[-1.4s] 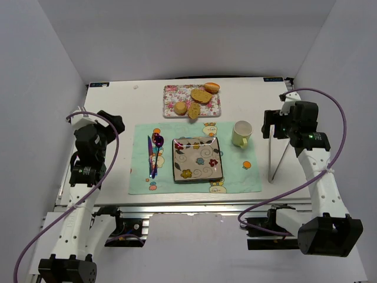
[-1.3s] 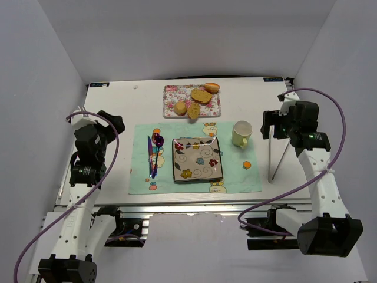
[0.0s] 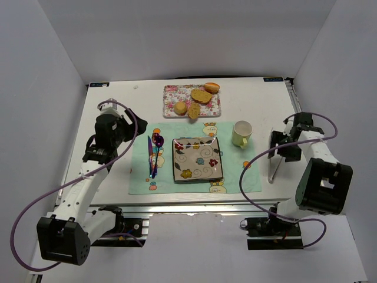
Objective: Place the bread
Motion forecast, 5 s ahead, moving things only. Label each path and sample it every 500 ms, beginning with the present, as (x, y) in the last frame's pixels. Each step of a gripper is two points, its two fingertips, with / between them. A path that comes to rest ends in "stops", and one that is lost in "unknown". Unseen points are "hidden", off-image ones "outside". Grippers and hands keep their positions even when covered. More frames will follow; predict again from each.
metal tongs: (278, 153) (278, 152) (279, 151) (268, 133) (233, 101) (210, 100) (205, 112) (205, 118) (205, 120) (204, 123) (208, 117)
small bread slice: (194, 111) (194, 111) (194, 111) (194, 111) (194, 111) (194, 111) (194, 111) (195, 111) (194, 110) (193, 110) (194, 99)
robot's right gripper: (269, 157)/(285, 160) (267, 163)/(283, 166) (274, 160)/(281, 161) (275, 132)/(276, 132) (234, 102)/(238, 98) (211, 106)/(214, 101) (201, 123)/(206, 119) (207, 127)/(212, 123) (204, 127)/(210, 124) (204, 131)/(208, 129) (208, 126)/(210, 124)

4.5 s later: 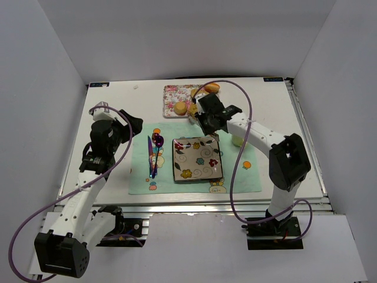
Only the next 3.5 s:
metal tongs: (204, 123) (208, 117) (214, 139) (221, 166) (229, 157) (260, 120) (269, 141) (266, 146)
small bread slice: (193, 110) (194, 99) (184, 121) (190, 160) stops
robot's left gripper: (127, 127)/(141, 119) (127, 126)/(140, 119) (127, 125)/(140, 118) (129, 126)/(142, 119) (129, 126)/(143, 119) (133, 126)/(145, 119) (136, 126)/(147, 120) (145, 130)/(152, 126)
robot's right gripper: (204, 131)/(208, 129) (208, 126)/(210, 124) (219, 145)/(221, 142) (229, 169)/(229, 165) (229, 170)/(229, 162) (267, 119)/(269, 118) (266, 149)/(275, 149) (271, 131)/(289, 129)

